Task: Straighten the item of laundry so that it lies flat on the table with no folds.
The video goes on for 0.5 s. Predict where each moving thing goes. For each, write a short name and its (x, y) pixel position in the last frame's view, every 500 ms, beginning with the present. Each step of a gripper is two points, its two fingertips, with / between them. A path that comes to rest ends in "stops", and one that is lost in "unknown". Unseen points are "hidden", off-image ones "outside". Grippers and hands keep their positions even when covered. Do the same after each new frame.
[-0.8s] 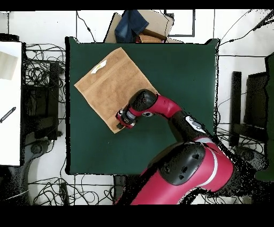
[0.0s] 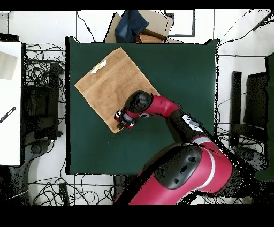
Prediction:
black robot gripper: (117, 126)/(121, 129) (125, 118)/(128, 122)

